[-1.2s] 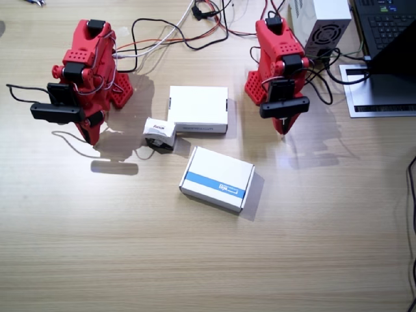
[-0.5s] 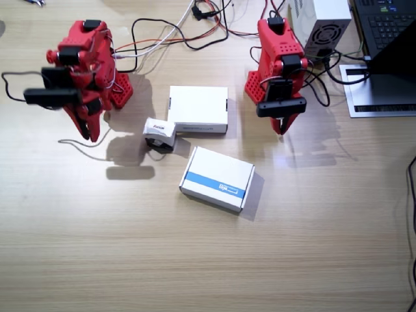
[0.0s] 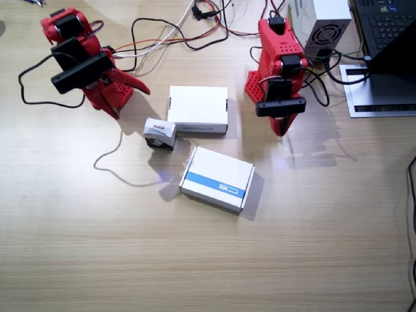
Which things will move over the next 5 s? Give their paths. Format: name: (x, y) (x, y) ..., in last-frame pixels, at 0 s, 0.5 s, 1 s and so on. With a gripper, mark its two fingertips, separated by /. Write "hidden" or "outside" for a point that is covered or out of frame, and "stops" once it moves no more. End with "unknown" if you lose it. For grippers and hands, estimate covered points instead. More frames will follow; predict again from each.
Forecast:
small white and black carton: (159, 134) hidden hidden hidden (192, 152) (204, 156) (218, 160) (218, 160) (218, 161) (222, 158) (209, 135)
robot's left gripper: (282, 138)/(282, 138) (283, 140)/(283, 140) (282, 140)/(282, 140) (283, 141)/(283, 141) (283, 141)/(283, 141) (283, 141)/(283, 141) (279, 132)/(274, 134) (238, 110)/(218, 125) (229, 134)/(213, 161) (227, 151)/(219, 166) (209, 132)/(201, 139)
robot's right gripper: (121, 118)/(149, 101) (138, 137)/(155, 111) (156, 148)/(167, 121) (149, 146)/(153, 137) (173, 146)/(176, 138) (217, 163)/(227, 146) (186, 162)/(216, 142) (85, 131)/(116, 133) (90, 139)/(119, 142) stops

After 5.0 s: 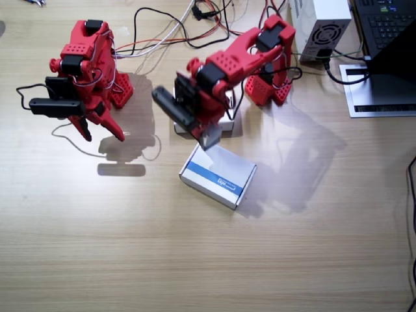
small white and black carton: (209, 135) (201, 97) (199, 93) stops
robot's left gripper: (209, 132)/(201, 139) (208, 99)/(194, 103) (247, 115)/(243, 116) (294, 139)/(294, 139) (281, 138)/(281, 138) stops
robot's right gripper: (91, 141)/(120, 144) (90, 143)/(117, 148) (95, 145)/(108, 148) (99, 143)/(99, 143) stops

